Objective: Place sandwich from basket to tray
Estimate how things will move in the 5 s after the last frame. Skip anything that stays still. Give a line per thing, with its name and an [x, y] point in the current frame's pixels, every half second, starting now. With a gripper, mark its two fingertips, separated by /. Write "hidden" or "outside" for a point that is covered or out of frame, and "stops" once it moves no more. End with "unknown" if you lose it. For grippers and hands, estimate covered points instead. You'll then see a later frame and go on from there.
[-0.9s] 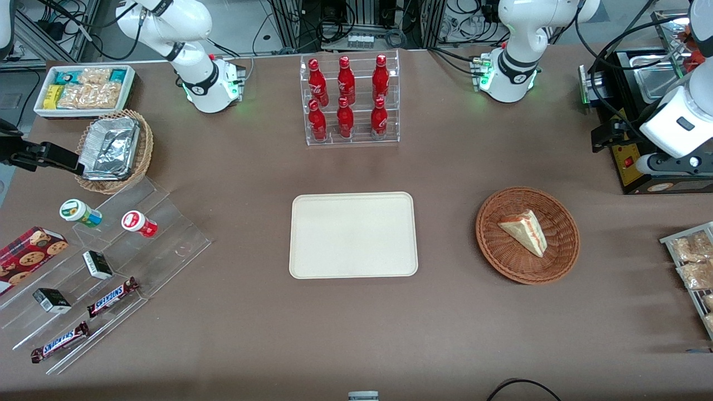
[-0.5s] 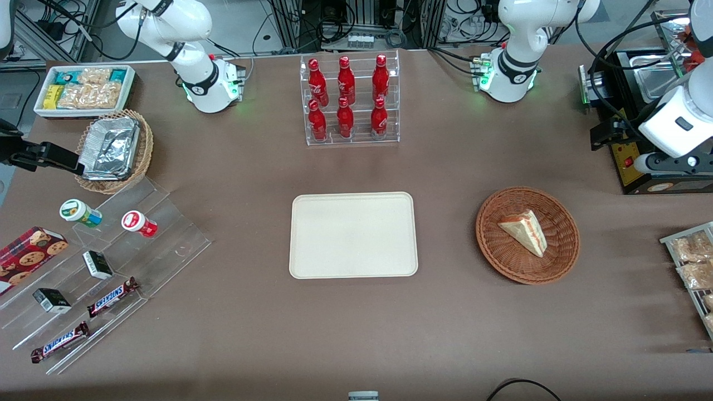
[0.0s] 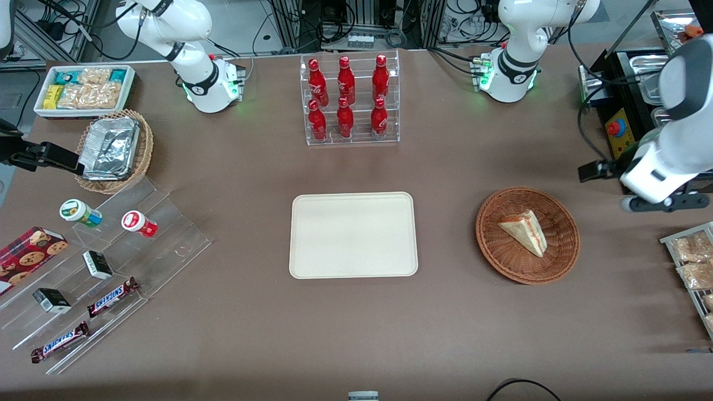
triangular sandwich: [526, 232] [526, 232] [526, 232] [526, 232] [526, 232] [531, 231] [499, 230] [439, 229] [379, 229] [355, 228] [353, 228]
gripper: [582, 178]/[624, 175] [544, 210]/[572, 193] [523, 222]/[543, 201] [519, 229]/[539, 208] [517, 228]/[534, 209] [521, 224]/[527, 218] [520, 210]/[525, 207] [431, 192]/[437, 190] [365, 201]/[370, 200] [352, 213]/[357, 213] [352, 214]/[356, 213]

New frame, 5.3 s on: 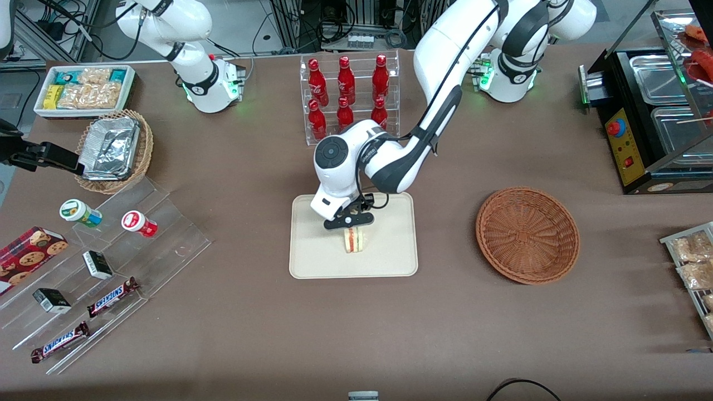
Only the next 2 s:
gripper: [345, 216]/[359, 214] [372, 204]/[406, 193] [478, 174]/[521, 167] [570, 155]/[617, 154] [626, 140]/[673, 138]

